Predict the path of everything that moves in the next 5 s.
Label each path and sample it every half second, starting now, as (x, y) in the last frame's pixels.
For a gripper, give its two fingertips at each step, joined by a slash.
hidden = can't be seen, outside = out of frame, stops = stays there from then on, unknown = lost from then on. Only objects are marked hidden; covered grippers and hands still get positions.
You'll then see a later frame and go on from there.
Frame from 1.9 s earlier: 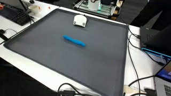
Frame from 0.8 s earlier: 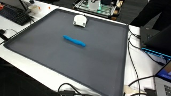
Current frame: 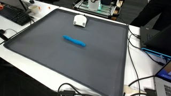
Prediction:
white dough cutter: (80, 21) (80, 21) (80, 21) (80, 21) (80, 21) (80, 21) (80, 21) (79, 21) (79, 18) (79, 12) (80, 4)
gripper: outside/(85, 2) (83, 7)/(83, 12) (83, 13)/(83, 18) (83, 15)/(82, 21) (82, 17)/(81, 22) (82, 18)/(81, 23) (82, 20)/(81, 23) (81, 21)/(81, 22) (80, 21)/(80, 21) (81, 15)/(81, 15) (83, 4)/(83, 4)

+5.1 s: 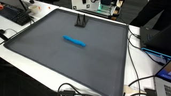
white dough cutter: (81, 3) (83, 3) (82, 7) (82, 10) (84, 20) (84, 28) (83, 34) (81, 40) (80, 44) (81, 45) (81, 45)
gripper: (84, 3)/(84, 3) (86, 2)/(86, 2) (84, 6)/(84, 7) (84, 8)/(84, 8) (85, 17)/(86, 17) (87, 27)/(87, 27) (84, 33)/(84, 33) (82, 37)/(82, 37) (82, 40)/(82, 40) stops

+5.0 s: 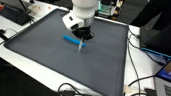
white dough cutter: (81, 45) (81, 45) (81, 44) (82, 42) (82, 40) (80, 37) (78, 36) (77, 38) (76, 40) (76, 42) (76, 42)
gripper: (82, 41)/(82, 41) (82, 41)/(82, 41) (82, 40)/(83, 40) (83, 39)/(84, 39) (84, 36)/(84, 36) (82, 33)/(82, 33) (79, 32)/(80, 33) (78, 35)/(79, 35) (78, 37)/(79, 37) (78, 38)/(79, 38) (78, 39)/(79, 39)

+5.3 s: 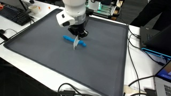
white dough cutter: (76, 42) (77, 42) (78, 40) (79, 39) (79, 37) (78, 35) (75, 34) (74, 35) (73, 38) (73, 39) (72, 39)
gripper: (78, 39)/(79, 39) (79, 38)/(79, 38) (80, 37)/(80, 37) (80, 36)/(81, 36) (81, 34)/(81, 34) (79, 32)/(80, 32) (76, 30)/(77, 31) (75, 32)/(76, 32) (75, 35)/(75, 35) (74, 35)/(74, 36) (74, 36)/(74, 36)

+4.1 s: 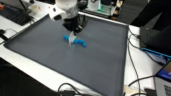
white dough cutter: (73, 38) (72, 39) (72, 39) (72, 40) (73, 39) (75, 37) (76, 35) (76, 32) (73, 30) (70, 32) (68, 34)
gripper: (74, 35)/(75, 35) (74, 36)/(74, 36) (74, 36)/(74, 37) (74, 37)/(74, 37) (75, 36)/(76, 36) (77, 34)/(77, 34) (78, 32)/(79, 32) (78, 28)/(78, 28) (74, 27)/(75, 27) (72, 28)/(72, 28) (70, 32)/(70, 32)

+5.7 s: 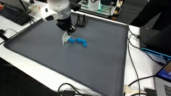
white dough cutter: (66, 38) (67, 38) (67, 38) (69, 36) (73, 32) (76, 26) (78, 20) (79, 18) (79, 19) stops
gripper: (68, 34)/(69, 35) (69, 35)/(69, 35) (69, 35)/(70, 35) (71, 33)/(71, 34) (75, 30)/(75, 30) (78, 24)/(78, 25) (81, 20)/(81, 20) (82, 18)/(82, 18) (83, 18)/(83, 18) (82, 20)/(82, 20) (81, 20)/(81, 21)

